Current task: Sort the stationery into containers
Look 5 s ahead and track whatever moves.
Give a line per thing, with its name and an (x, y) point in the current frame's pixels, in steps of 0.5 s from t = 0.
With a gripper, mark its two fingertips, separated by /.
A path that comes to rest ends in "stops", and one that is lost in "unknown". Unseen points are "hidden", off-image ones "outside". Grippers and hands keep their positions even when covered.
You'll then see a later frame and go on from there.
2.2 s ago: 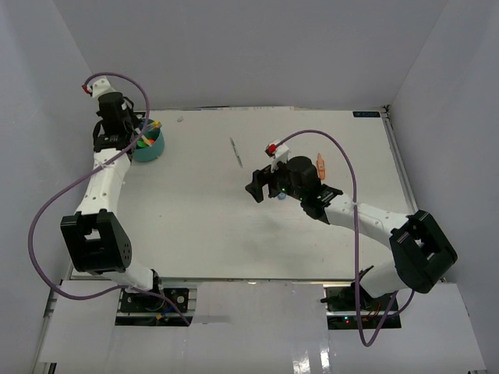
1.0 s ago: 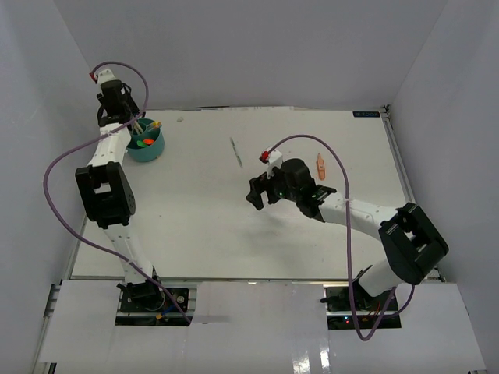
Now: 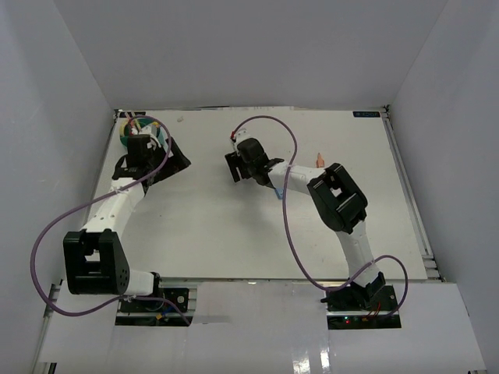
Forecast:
thin green pen: hidden hidden hidden (237, 173) (216, 160) (195, 148) (174, 136) (138, 125) hidden (136, 121) (136, 122)
robot's left gripper: (168, 172)/(188, 162) (170, 174)/(190, 165) (177, 173)/(196, 163) (207, 172)/(222, 161) (227, 163)/(234, 157) (234, 159)/(235, 158) (178, 124)/(180, 123) (116, 101)/(118, 100) (122, 113)/(123, 112) (112, 96)/(114, 95) (120, 98)/(122, 97)
robot's right gripper: (235, 171)/(252, 163) (234, 162)/(242, 159) (252, 176)/(253, 175) (250, 186)/(251, 186) (245, 183)/(246, 183) (243, 183)/(246, 182) (242, 191)/(261, 180) (250, 188)/(270, 177) (255, 193)/(274, 182) stops

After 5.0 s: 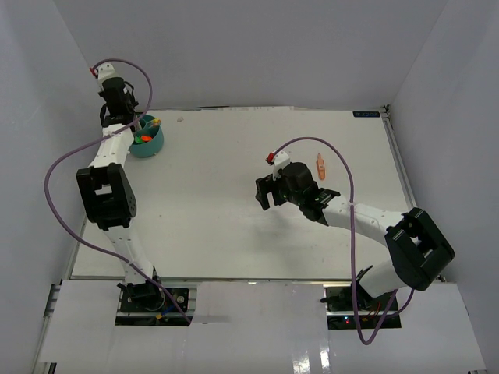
blue highlighter: hidden hidden hidden hidden hidden hidden (249, 183) (225, 174) (138, 147) (121, 132) (125, 132)
robot's left gripper: (120, 98)/(122, 97) (120, 108)/(134, 101) (131, 128)/(151, 115) (194, 162)/(212, 153) (223, 179)/(241, 170) (239, 180)/(252, 174) (248, 175)/(250, 174) (225, 166)/(227, 165) (124, 140)/(126, 137) (105, 123)/(107, 120) (113, 124)/(115, 122)
robot's right gripper: (257, 196)/(276, 184) (260, 195)/(281, 185) (266, 197)/(287, 188) (273, 195)/(281, 192) (267, 201)/(273, 198) (252, 191)/(258, 187) (249, 192)/(254, 188) (244, 197)/(260, 185) (252, 191)/(269, 179) (256, 191)/(274, 180) (258, 193)/(277, 182)

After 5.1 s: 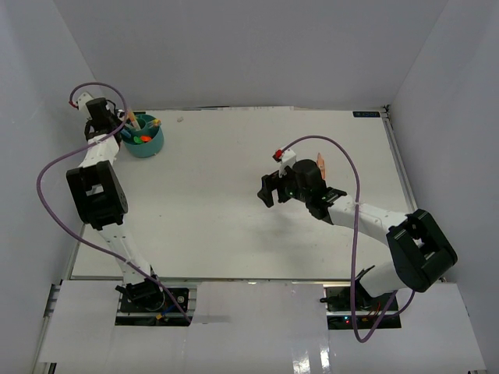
orange highlighter: (320, 166) (320, 166) hidden hidden hidden hidden hidden hidden (257, 180) (251, 174) (244, 168)
robot's left gripper: (113, 125)/(115, 123) (113, 135)/(120, 127) (104, 137)/(118, 121) (149, 172)/(162, 157) (162, 171)/(174, 158) (163, 172)/(175, 159) (164, 171)/(176, 158) (181, 173)/(192, 162) (207, 179)/(217, 170) (222, 197)/(230, 186) (235, 199)/(243, 188)
robot's right gripper: (259, 193)/(277, 182) (261, 190)/(280, 180) (287, 179)/(311, 175) (313, 180)/(337, 183) (312, 177)/(331, 178) (315, 176)/(327, 177) (319, 176)/(324, 176) (301, 186)/(306, 185) (266, 191)/(270, 188) (258, 189)/(262, 186) (252, 181)/(256, 177)

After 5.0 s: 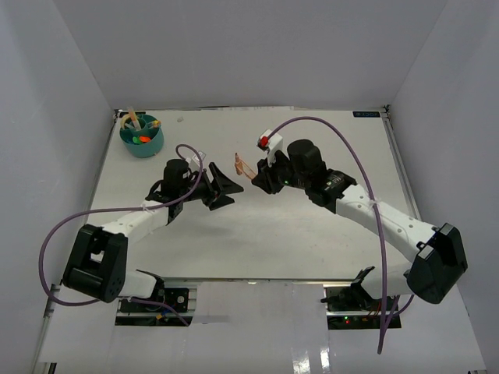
robot's left gripper: (234, 200)/(243, 189) (241, 191)/(248, 180) (238, 192)/(245, 180) (239, 195)/(246, 183) (242, 194)/(248, 181) (240, 190)/(246, 176) (238, 186)/(245, 173) (237, 184)/(244, 171) (236, 179)/(243, 166) (233, 176)/(242, 164) (229, 166)/(240, 157)

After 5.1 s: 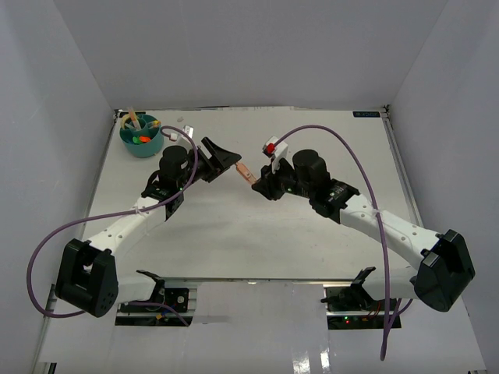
orange highlighter: (246, 173) (245, 174) (246, 175) (253, 179) (255, 180) (252, 179) (250, 179) stops
robot's left gripper: (229, 165)/(240, 156) (229, 166)/(240, 157) (223, 169)/(236, 159) (214, 166)/(228, 157) (227, 181)/(238, 173) (238, 178)/(244, 170) (241, 169)/(243, 167) (241, 168)/(242, 167) (238, 166)/(239, 165) (236, 163)/(237, 162) (229, 165)/(232, 161)
robot's right gripper: (252, 186)/(256, 182) (252, 186)/(255, 182) (254, 187)/(257, 183) (263, 193)/(267, 189) (266, 192)/(270, 188) (260, 191)/(264, 187) (258, 190)/(262, 186) (259, 192)/(263, 187) (258, 190)/(262, 186) stops

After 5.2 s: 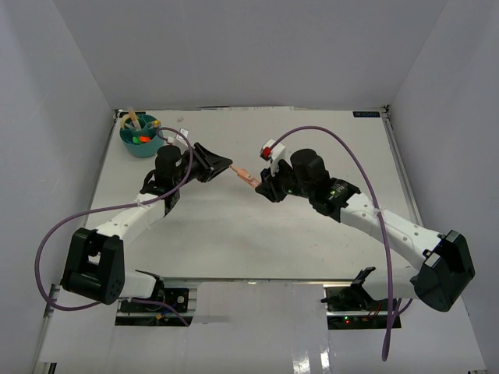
robot's left gripper: (228, 165)/(232, 161) (227, 167)/(231, 163) (208, 144)/(218, 139) (229, 163)/(239, 159) (228, 172)/(239, 167) (231, 173)/(241, 168) (234, 174)/(243, 168) (235, 172)/(244, 167) (236, 172)/(245, 167) (216, 157)/(230, 152) (221, 157)/(231, 153)

